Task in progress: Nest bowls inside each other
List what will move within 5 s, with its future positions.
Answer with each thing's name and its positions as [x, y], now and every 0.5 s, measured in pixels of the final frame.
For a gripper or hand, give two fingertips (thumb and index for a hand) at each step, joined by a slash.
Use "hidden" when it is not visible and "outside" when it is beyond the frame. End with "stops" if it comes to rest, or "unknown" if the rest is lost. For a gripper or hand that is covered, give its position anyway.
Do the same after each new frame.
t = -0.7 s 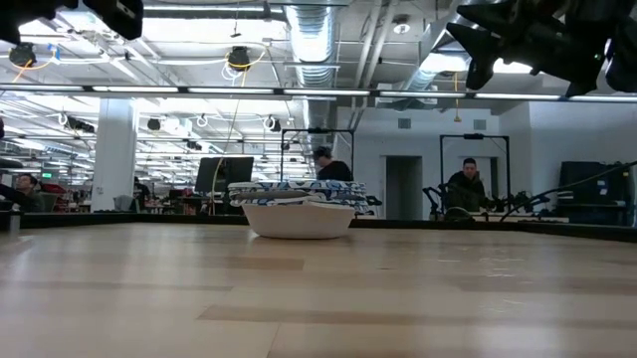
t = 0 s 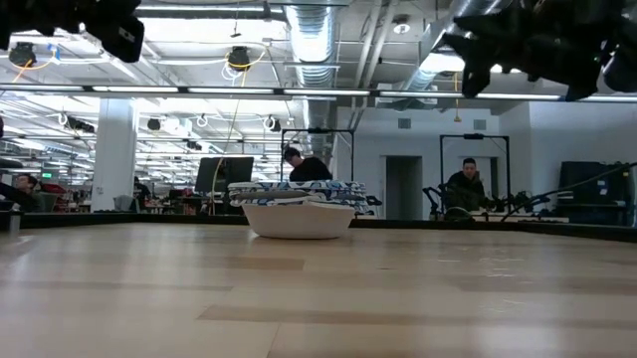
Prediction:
left robot hand: [131, 56]/[139, 0] [130, 60]/[141, 6] [130, 65]/[143, 12] [129, 67]/[144, 14] [128, 68]/[144, 14] [128, 69]/[144, 13] [128, 69]/[144, 12] [132, 47]/[141, 1] [118, 33]/[128, 0] [115, 36]/[125, 0] [112, 57]/[128, 11]
right robot hand: [471, 93]/[445, 38] [471, 102]/[444, 48] [472, 110]/[443, 59] [483, 127]/[451, 86] [505, 125]/[477, 82] [519, 103]/[503, 46] [532, 77]/[527, 3] stops
robot's left gripper: outside [141, 17]/[122, 0] [142, 13]/outside [142, 13]/outside [142, 14]/outside [142, 14]/outside [142, 12]/outside outside outside outside outside
robot's right gripper: [452, 22]/[440, 39] [452, 38]/[438, 55] [454, 40]/[440, 59] [456, 68]/[443, 86] [491, 69]/[477, 89] [533, 10]/[508, 33] outside/[527, 6] stops

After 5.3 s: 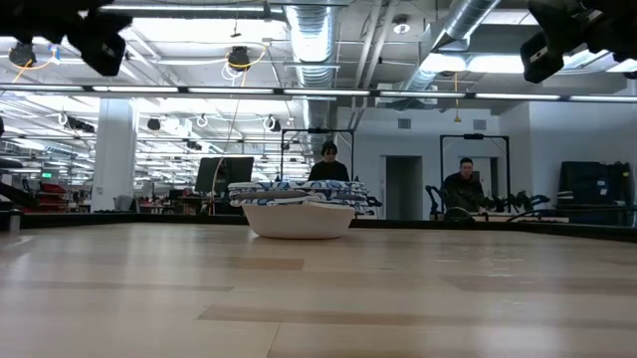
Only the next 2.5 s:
left robot hand: [110, 72]/[130, 20] [108, 77]/[132, 29] [106, 82]/[134, 38] [104, 87]/[135, 47] stops
robot's left gripper: [130, 14]/outside [135, 47]/[122, 32] stops

